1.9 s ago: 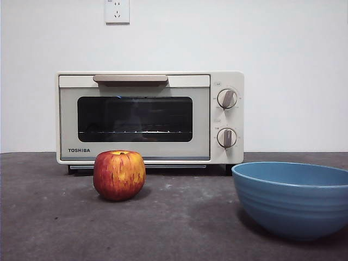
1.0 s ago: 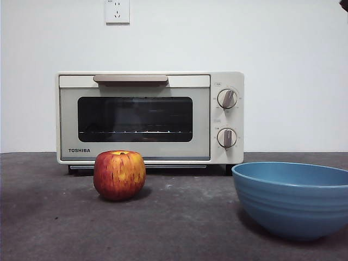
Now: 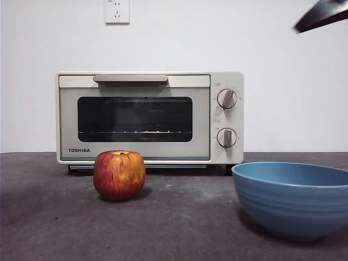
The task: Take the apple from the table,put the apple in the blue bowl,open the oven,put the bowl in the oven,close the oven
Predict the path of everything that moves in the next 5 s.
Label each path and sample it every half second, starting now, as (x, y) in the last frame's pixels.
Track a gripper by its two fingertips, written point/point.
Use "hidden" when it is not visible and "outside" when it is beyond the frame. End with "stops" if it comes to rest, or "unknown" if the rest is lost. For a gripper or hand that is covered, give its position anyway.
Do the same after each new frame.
red-yellow apple: (120, 175) (120, 175) (120, 175) (120, 175) (122, 166) (159, 92) (258, 89) (292, 163) (288, 186) stops
left gripper: outside outside outside outside outside outside outside outside outside (84, 37)/(86, 33) (118, 69)/(121, 66)
right gripper: (294, 27)/(299, 32) (170, 67)/(206, 79) (90, 118)/(146, 128) (90, 172)/(144, 170) (95, 176)/(147, 171) (131, 99)/(184, 100) (226, 104)/(288, 91) (259, 175)/(330, 172) (251, 174)/(309, 167) (292, 73)/(341, 78) outside

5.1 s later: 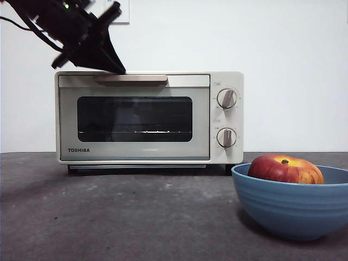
red-yellow apple: (287, 188) (287, 188) (287, 188) (287, 188) (287, 188) (259, 148) (195, 81) (165, 97) (155, 105) (151, 113) (150, 115)
blue bowl: (296, 200) (296, 200) (296, 200) (296, 200) (296, 200) (265, 161) (196, 93) (163, 109) (154, 115) (149, 119) (147, 120)
oven door with glass window: (135, 117) (130, 134) (121, 165) (121, 168) stops
left gripper: (123, 74)/(126, 71) (130, 97)/(134, 94) (125, 133)/(130, 130) outside outside outside outside outside outside outside outside
right gripper: outside outside outside (327, 182)/(347, 188) (330, 195)/(347, 199) (300, 164)/(313, 169) (226, 96)/(235, 101) (187, 113)/(193, 117) (176, 119)/(181, 123) (170, 117)/(180, 124) (169, 107)/(181, 115)

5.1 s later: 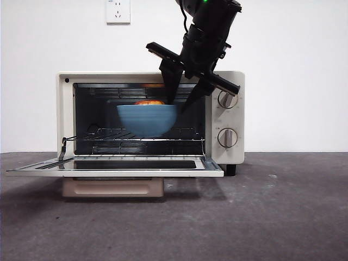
blue bowl: (147, 120) (147, 120) (147, 120) (147, 120) (147, 120) (148, 119) (152, 112) (152, 116) stops
oven door with glass window: (121, 169) (121, 169) (121, 169) (121, 169) (121, 169) (122, 163) (130, 128) (136, 117) stops
left gripper: outside (2, 87)/(7, 82) (8, 89)/(13, 84) (6, 119)/(11, 115) (20, 166)/(24, 162) (37, 184)/(41, 180) (67, 143)/(70, 139) (68, 120)/(70, 116) (56, 93)/(58, 90) (21, 35)/(25, 30) (1, 10)/(4, 5)
right gripper: (170, 105)/(181, 113) (178, 68)/(192, 75) (201, 14)/(218, 20) outside outside outside outside outside outside (260, 3)/(275, 14) (263, 6)/(267, 10)

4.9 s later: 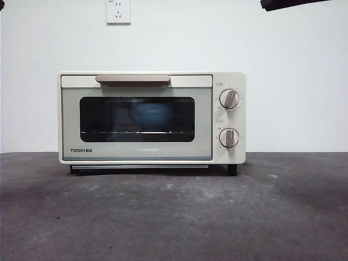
right gripper: (262, 5)/(266, 10) (266, 6)/(271, 11) (268, 3)/(272, 7) (268, 3)/(272, 7) (268, 3)/(272, 7) (268, 3)/(272, 7) (268, 3)/(272, 7) (268, 3)/(273, 7) (309, 0)/(313, 1) outside outside

